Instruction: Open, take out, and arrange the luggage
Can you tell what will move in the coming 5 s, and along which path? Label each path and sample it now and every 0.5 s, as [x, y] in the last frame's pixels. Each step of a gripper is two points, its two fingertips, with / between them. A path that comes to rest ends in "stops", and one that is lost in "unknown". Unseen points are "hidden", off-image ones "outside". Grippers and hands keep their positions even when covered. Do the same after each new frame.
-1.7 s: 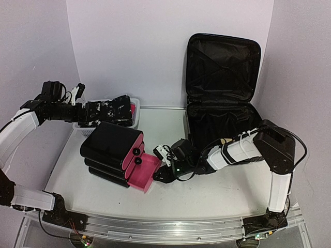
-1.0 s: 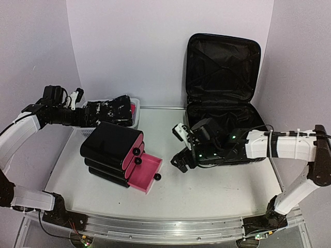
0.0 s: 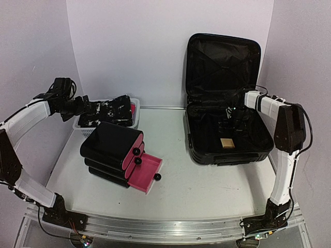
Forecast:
gold square compact: [228, 143] [228, 143] [228, 143] [228, 143] [229, 143] [229, 143] [228, 140] [217, 123] [175, 136] [155, 155] [154, 159]
robot's left gripper: [73, 114]/[90, 107] [76, 118]/[93, 110] [76, 117]/[93, 109] [75, 115]/[92, 107] [74, 114]/[91, 104] [73, 116]/[90, 106] [74, 117]/[91, 108] [78, 114]/[95, 107] [89, 94]/[104, 87] [89, 98]/[103, 93] [87, 96]/[101, 92]
robot's right gripper: [220, 137]/[237, 137] [219, 142]/[235, 143] [220, 144]/[236, 144] [222, 145]/[234, 145] [222, 143]/[237, 143] [221, 145]/[236, 145] [222, 144]/[234, 145] [216, 117]/[226, 121] [169, 145]/[177, 141] [153, 163]/[161, 156] [152, 169]/[158, 160]

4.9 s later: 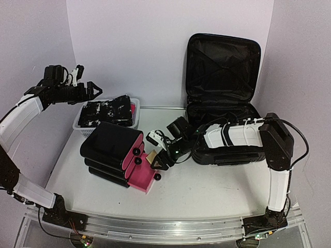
gold square compact: [154, 159] [152, 159] [151, 158] [152, 159] [150, 155] [149, 154] [151, 162] [153, 170] [154, 171] [153, 170] [150, 169]
robot's left gripper: [87, 95]/[101, 91] [87, 96]/[102, 93] [87, 96]/[102, 92] [88, 96]/[102, 92] [88, 96]/[102, 92] [89, 96]/[103, 92] [90, 97]/[104, 92] [90, 97]/[104, 92] [97, 108]/[110, 101] [107, 120]/[117, 109] [108, 120]/[118, 108]
robot's right gripper: [152, 167]/[159, 159] [149, 167]/[156, 158] [148, 168]/[155, 157] [151, 169]/[157, 158] [149, 164]/[156, 153] [147, 163]/[153, 151] [150, 170]/[156, 159] [151, 174]/[160, 159] [163, 167]/[176, 155] [167, 182]/[179, 173] [149, 174]/[162, 166]

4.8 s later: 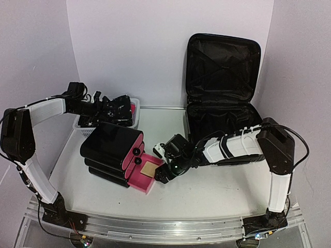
gold square compact: [150, 169] hidden hidden hidden hidden hidden hidden [99, 160] stops
pink drawer with black knob: [144, 172] [137, 168] [130, 165] [123, 162] [117, 161] [104, 160] [86, 161] [93, 163] stops
black and pink drawer organizer: [112, 153] [112, 153] [111, 152] [110, 151] [103, 151] [91, 151] [75, 152] stops
robot's left gripper: [108, 120]/[118, 108] [108, 119]/[117, 107] [107, 118]/[116, 107] [89, 101]/[103, 94] [85, 101]/[100, 95] [75, 93]/[91, 87] [74, 93]/[90, 88] [77, 93]/[93, 89] [75, 89]/[92, 87] [72, 86]/[89, 83] [72, 85]/[88, 82]
robot's right gripper: [156, 178]/[168, 170] [138, 169]/[152, 162] [136, 168]/[152, 162] [144, 173]/[153, 160] [138, 168]/[140, 151] [111, 170]/[114, 153] [99, 176]/[108, 160] [171, 141]/[188, 126] [144, 155]/[161, 145] [120, 163]/[138, 161] [110, 167]/[128, 166]

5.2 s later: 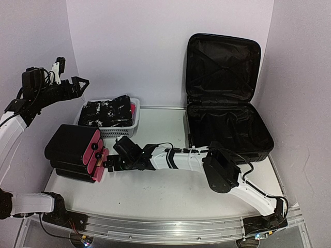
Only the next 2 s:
robot's left gripper: [72, 85]/[88, 82] [72, 86]/[88, 82] [72, 86]/[88, 82] [78, 82]/[94, 81] [32, 62]/[51, 59]
robot's right gripper: [108, 165]/[126, 164] [102, 165]/[120, 163] [141, 164]/[159, 154] [225, 102]/[246, 100] [267, 102]/[288, 102]

